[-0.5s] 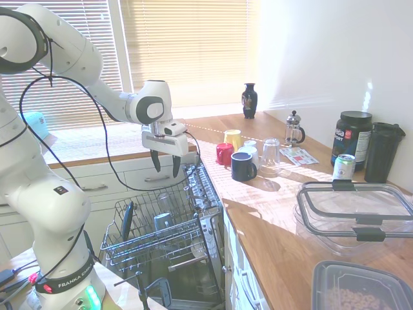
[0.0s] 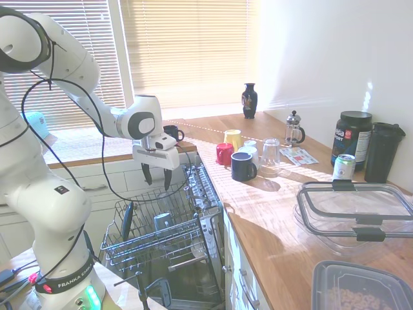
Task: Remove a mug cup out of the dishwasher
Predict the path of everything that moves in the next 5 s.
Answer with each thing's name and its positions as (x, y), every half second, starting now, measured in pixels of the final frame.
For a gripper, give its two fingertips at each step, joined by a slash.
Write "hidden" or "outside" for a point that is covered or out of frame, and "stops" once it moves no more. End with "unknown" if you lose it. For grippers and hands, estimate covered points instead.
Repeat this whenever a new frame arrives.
gray mug: (164, 223) (164, 223) (164, 223) (164, 223) (164, 223) (164, 223) (164, 223) (164, 223) (163, 206) (162, 189) (163, 171)
gripper: (167, 189)/(151, 184) (157, 202)/(140, 201) (158, 212)/(141, 215) (169, 218)/(151, 222) (175, 224)/(158, 229) (177, 226)/(160, 230) (172, 231)/(161, 234) (169, 232)/(164, 233) (164, 229)/(164, 230) (159, 204)/(158, 204) (161, 179)/(160, 180)

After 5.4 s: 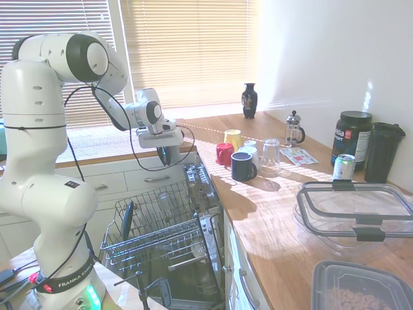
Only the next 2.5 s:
gray mug: (170, 154) (184, 142) (195, 145) (200, 147) (205, 149) (208, 150)
gripper: (168, 163)/(168, 163) (181, 151)/(180, 151) (191, 154)/(190, 154) (198, 156)/(197, 156) (203, 156)/(202, 155) (206, 153)/(202, 153)

